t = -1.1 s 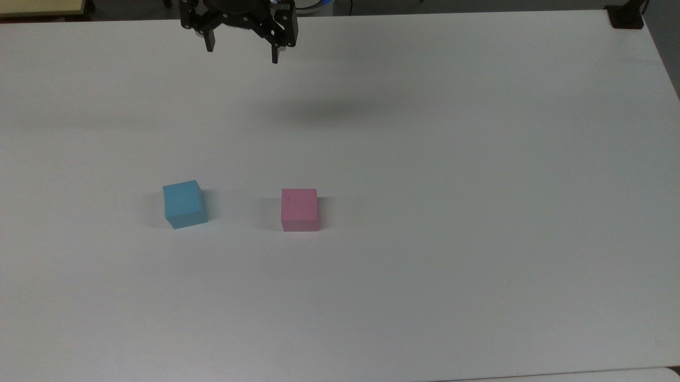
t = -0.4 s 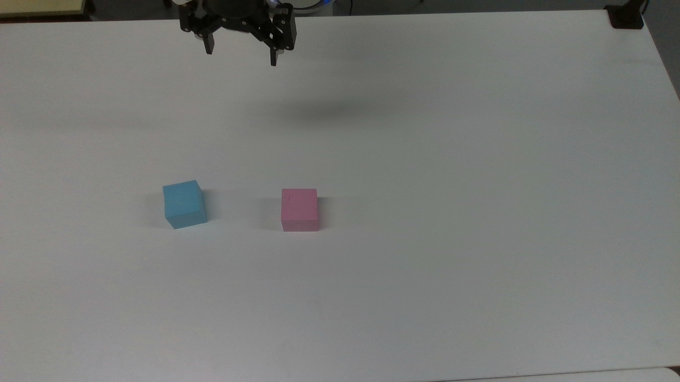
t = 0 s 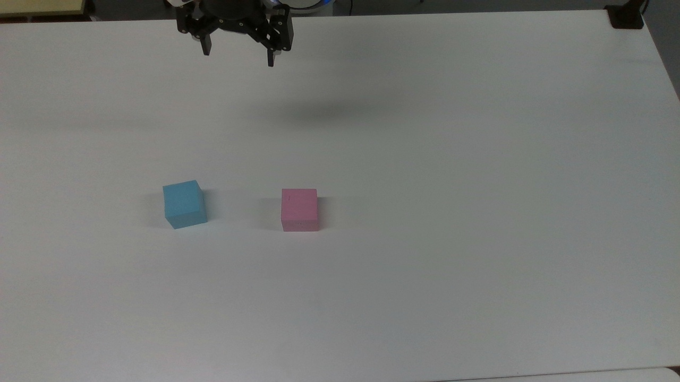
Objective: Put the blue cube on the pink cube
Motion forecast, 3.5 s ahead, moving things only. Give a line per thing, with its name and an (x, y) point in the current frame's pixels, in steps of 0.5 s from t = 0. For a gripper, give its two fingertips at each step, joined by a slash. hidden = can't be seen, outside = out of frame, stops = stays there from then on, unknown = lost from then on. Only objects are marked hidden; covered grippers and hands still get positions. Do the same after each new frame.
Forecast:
blue cube: (185, 204) (185, 204) (185, 204) (196, 202) (232, 198) (292, 199) (303, 199) (303, 199)
gripper: (209, 52)/(267, 62) (154, 109)/(209, 118) (155, 180)/(203, 189) (165, 200)/(199, 206) (217, 193)/(248, 197) (283, 195)/(313, 199) (263, 175)/(315, 183) (219, 55)/(278, 65)

